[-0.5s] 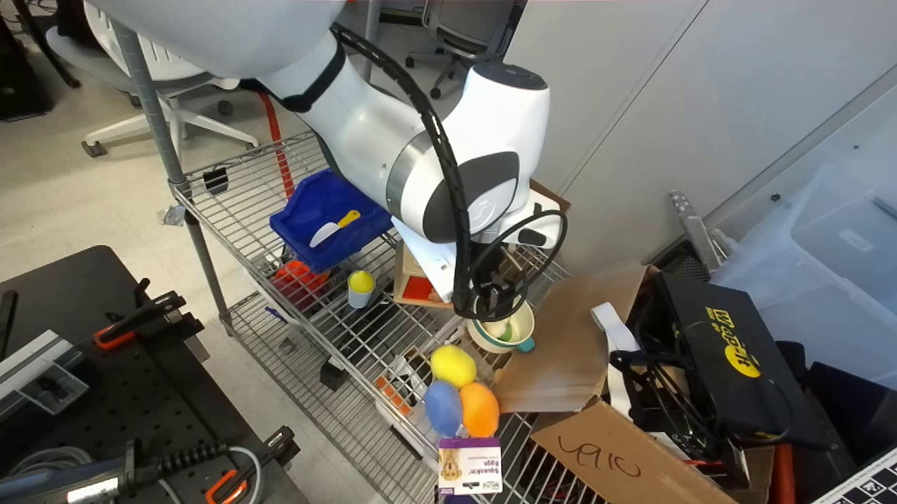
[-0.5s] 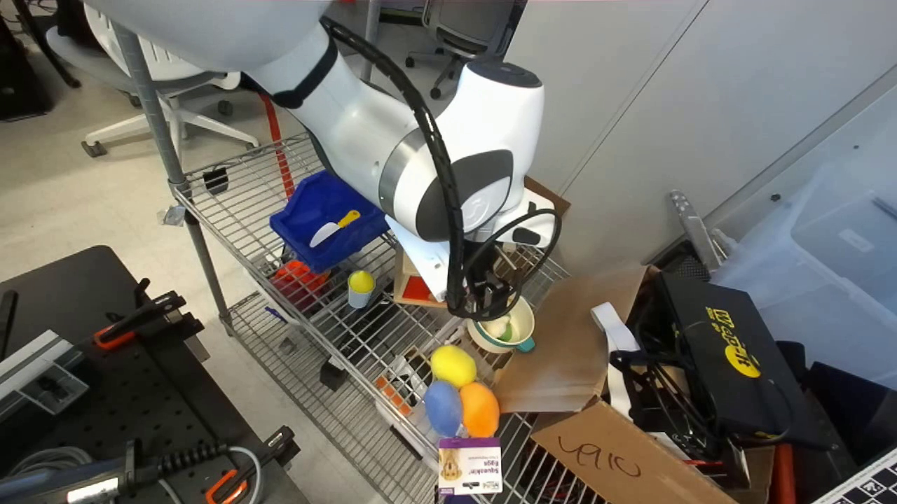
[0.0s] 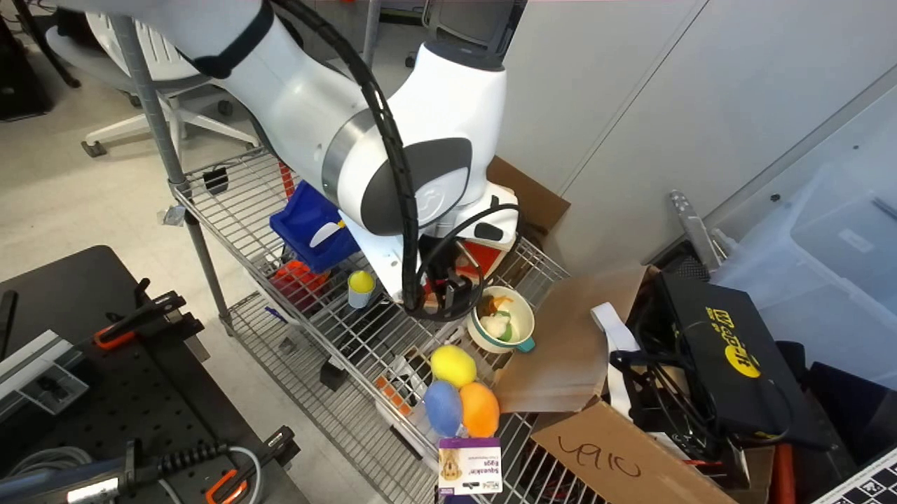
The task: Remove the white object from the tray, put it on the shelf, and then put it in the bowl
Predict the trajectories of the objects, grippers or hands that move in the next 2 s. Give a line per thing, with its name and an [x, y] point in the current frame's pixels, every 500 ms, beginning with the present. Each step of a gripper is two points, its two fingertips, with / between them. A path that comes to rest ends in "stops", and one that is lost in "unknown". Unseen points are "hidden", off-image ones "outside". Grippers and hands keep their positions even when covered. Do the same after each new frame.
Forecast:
gripper: [443, 316]/[413, 275] [397, 328]/[362, 285] [368, 330]/[327, 287] [360, 326]/[316, 283] [360, 326]/[316, 284]

